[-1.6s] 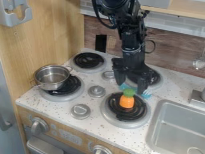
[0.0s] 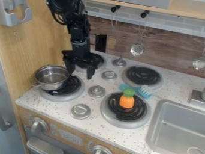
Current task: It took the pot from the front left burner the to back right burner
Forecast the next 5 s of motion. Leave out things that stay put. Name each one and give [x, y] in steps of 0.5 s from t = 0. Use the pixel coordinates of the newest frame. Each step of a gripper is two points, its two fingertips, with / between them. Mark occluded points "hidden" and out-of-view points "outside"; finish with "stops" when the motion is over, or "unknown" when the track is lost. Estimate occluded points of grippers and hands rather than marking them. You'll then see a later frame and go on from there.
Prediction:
small steel pot: [52, 77] [52, 78] [53, 78] [63, 80] [79, 82] [100, 78] [121, 74] [133, 72] [140, 71] [142, 72] [142, 72]
black robot gripper: [70, 74]/[89, 79] [63, 79]/[81, 85] [62, 83]/[73, 88] [74, 86]/[79, 89] [90, 89]/[94, 91] [111, 86]/[114, 88] [131, 83]/[135, 85] [142, 82]/[146, 84] [148, 81]/[153, 83] [143, 79]/[152, 86] [133, 77]/[147, 89]

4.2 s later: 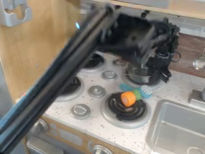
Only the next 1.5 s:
black robot gripper: [149, 81]/[154, 84] [139, 78]/[150, 87] [129, 76]/[144, 89] [125, 77]/[141, 88]

